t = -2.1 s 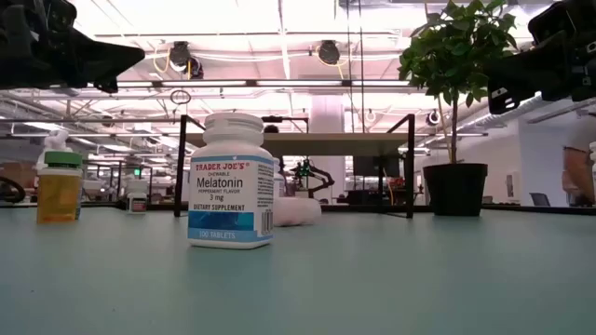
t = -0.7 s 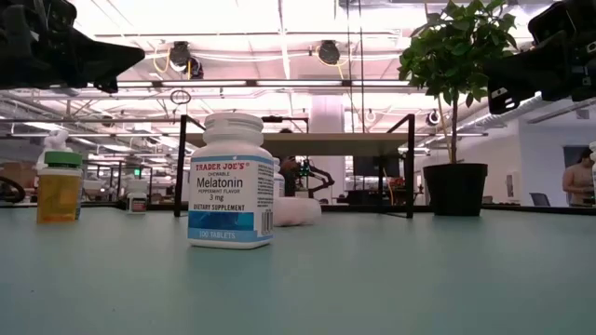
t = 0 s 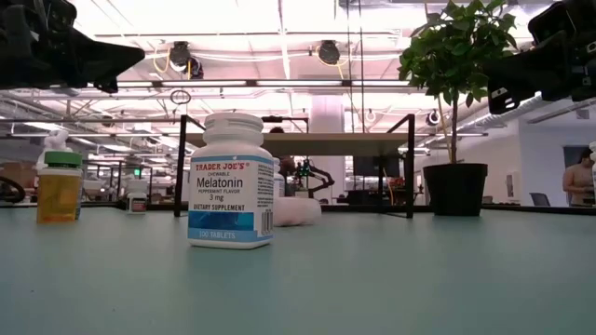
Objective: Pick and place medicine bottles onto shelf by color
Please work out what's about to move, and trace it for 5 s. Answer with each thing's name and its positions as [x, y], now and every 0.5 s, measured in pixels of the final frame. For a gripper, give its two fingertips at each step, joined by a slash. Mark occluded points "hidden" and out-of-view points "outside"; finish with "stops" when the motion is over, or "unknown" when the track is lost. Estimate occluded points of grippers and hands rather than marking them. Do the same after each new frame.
small white bottle with red label: [137, 197] [137, 197] [137, 197] [137, 197] [137, 197] [137, 197] [137, 197] [137, 197] [137, 197] [137, 197] [142, 178]
robot's left gripper: [145, 54]/[144, 54] [145, 54]/[144, 54] [145, 54]/[144, 54] [142, 37]/[142, 37] [148, 41]/[148, 41] [168, 93]/[168, 92] [144, 113]/[159, 111] [129, 161]/[146, 161] [134, 179]/[149, 181] [134, 185]/[147, 187] [134, 178]/[144, 179]
robot's right gripper: [485, 76]/[485, 76] [485, 76]/[485, 76] [475, 55]/[475, 55] [472, 57]/[472, 57] [458, 71]/[455, 75] [442, 77]/[445, 87] [437, 88]/[440, 98] stops

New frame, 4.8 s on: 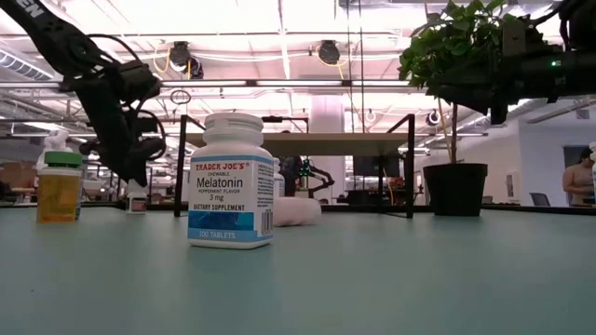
small white bottle with red label: [137, 197] [149, 148] [193, 128] [236, 107] [249, 120] hidden hidden hidden hidden hidden hidden
robot's left gripper: [136, 185]/[145, 186] [149, 137]/[157, 138] [191, 77]/[199, 77] [237, 87]/[243, 87] [251, 111]/[257, 110] [246, 118]/[250, 118] [231, 123]/[237, 124] [233, 124]/[241, 122] [236, 122]/[248, 120] [233, 96]/[246, 94] [222, 77]/[232, 70]

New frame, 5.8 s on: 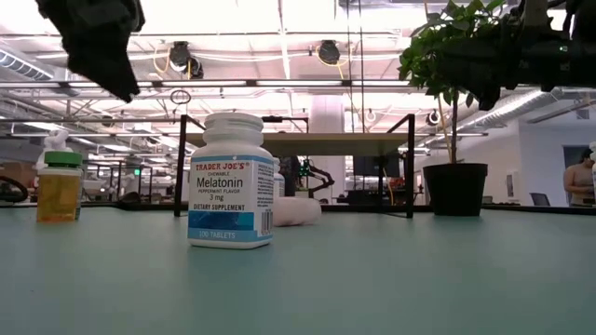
green bottle with green cap: [61, 186] [61, 186] [61, 186] [60, 186] [60, 186] [61, 186] [68, 185] [77, 185] stops
robot's left gripper: [133, 103]/[141, 97] [83, 149]/[103, 153] [78, 156]/[97, 160] [67, 162]/[81, 167] [67, 162]/[81, 166] [67, 162]/[79, 166] [89, 163]/[99, 164] [92, 163]/[103, 163] [94, 148]/[108, 147] [71, 158]/[86, 160] [73, 163]/[85, 164]
robot's right gripper: [439, 58]/[436, 73] [434, 70]/[432, 84] stops

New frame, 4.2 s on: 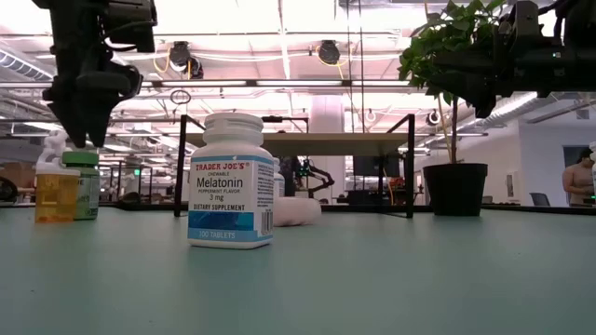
green bottle with green cap: [79, 186] [75, 185] [75, 185] [81, 179] [116, 162] [171, 137] [225, 112] [227, 119] [231, 121] stops
robot's left gripper: [84, 149]/[100, 149] [66, 163]/[80, 165] [76, 164]/[88, 164] [78, 164]/[85, 164] [114, 99]/[125, 97] [196, 54]/[207, 51] [222, 97]/[232, 96] [222, 105]/[233, 103] [224, 105]/[240, 102] [228, 76]/[243, 70] [229, 48]/[238, 37]

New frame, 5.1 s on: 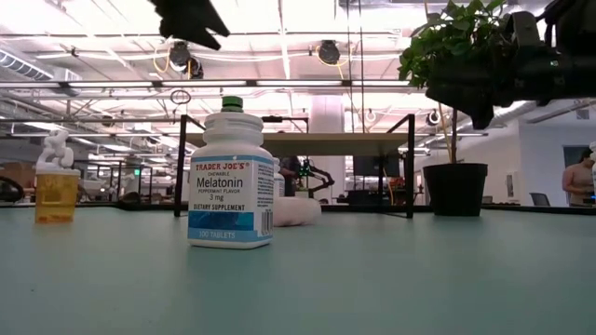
robot's left gripper: [222, 49]/[231, 37] [198, 49]/[204, 41] [223, 55]/[230, 49] [234, 56]/[241, 51] [226, 28]/[229, 17] [180, 50]/[179, 37] [163, 57]/[150, 46] [89, 138]/[92, 139] [76, 161]/[85, 161] [67, 169]/[82, 170] [57, 177]/[71, 180]
robot's right gripper: [432, 84]/[429, 98] [432, 64]/[427, 78] [430, 71]/[426, 86] [431, 79]/[426, 94] [433, 81]/[427, 98] [433, 74]/[425, 91] [430, 71]/[422, 89] stops

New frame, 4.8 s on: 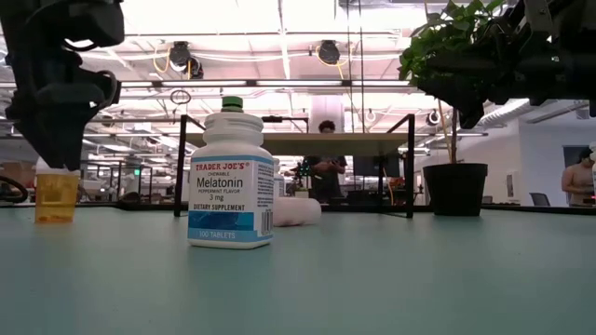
amber pill bottle with white cap: [56, 196] [56, 196] [87, 148] [129, 102] [202, 78] [218, 114] [222, 120] stops
robot's left gripper: [61, 172]/[76, 172] [54, 181]/[65, 186] [62, 175]/[71, 178] [128, 88]/[138, 80] [204, 74]/[215, 70] [214, 107]/[226, 106] [218, 115]/[232, 114] [210, 89]/[228, 86] [168, 51]/[180, 42] [17, 60]/[1, 31] outside

